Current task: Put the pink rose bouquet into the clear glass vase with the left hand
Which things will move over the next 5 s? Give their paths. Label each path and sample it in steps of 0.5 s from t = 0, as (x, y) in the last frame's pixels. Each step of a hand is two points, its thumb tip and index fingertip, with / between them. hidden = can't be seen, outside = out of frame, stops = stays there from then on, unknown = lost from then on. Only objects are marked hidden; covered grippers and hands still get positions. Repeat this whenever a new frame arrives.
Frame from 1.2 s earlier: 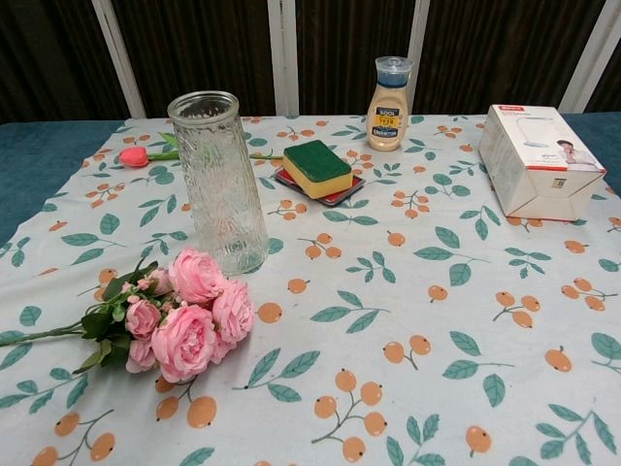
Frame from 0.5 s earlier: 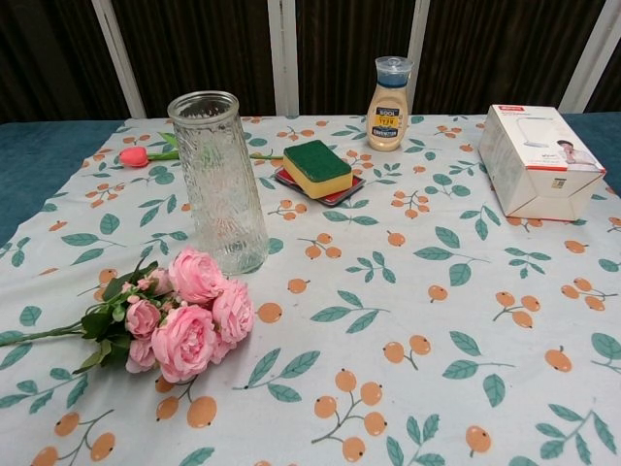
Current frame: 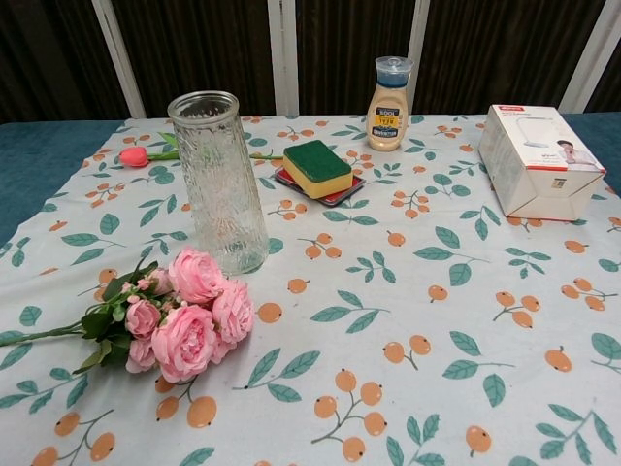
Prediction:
pink rose bouquet: (157, 317) (157, 317) (157, 317) (157, 320) (156, 327) (152, 328) (148, 306) (135, 217) (112, 72) (140, 13) (173, 11)
left robot hand: outside outside (82, 346)/(133, 235) (136, 361)/(171, 256) (152, 365)/(179, 263) (163, 348)/(175, 261) (166, 316)/(162, 235) (146, 235)/(118, 127) outside outside outside

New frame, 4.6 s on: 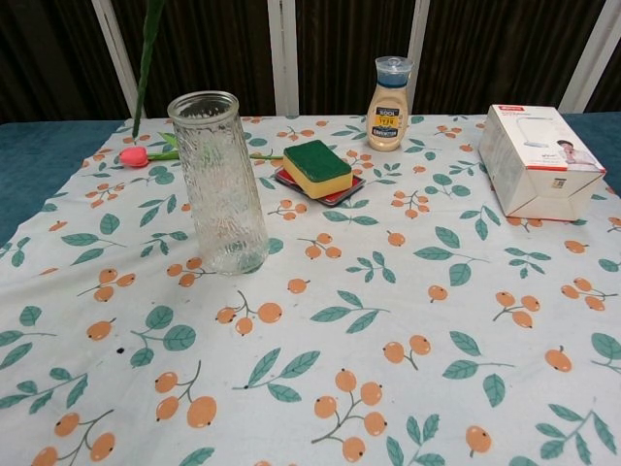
pink rose bouquet: (153, 15) (178, 10) (189, 10) (224, 10) (246, 11) (216, 16) (208, 44) (196, 55) (177, 64) (166, 67) (165, 68)
left robot hand: outside outside outside outside outside outside (215, 3)/(194, 0) (189, 28)/(166, 3) (147, 49)/(120, 11) (100, 82)/(88, 29) (20, 107)/(42, 34)

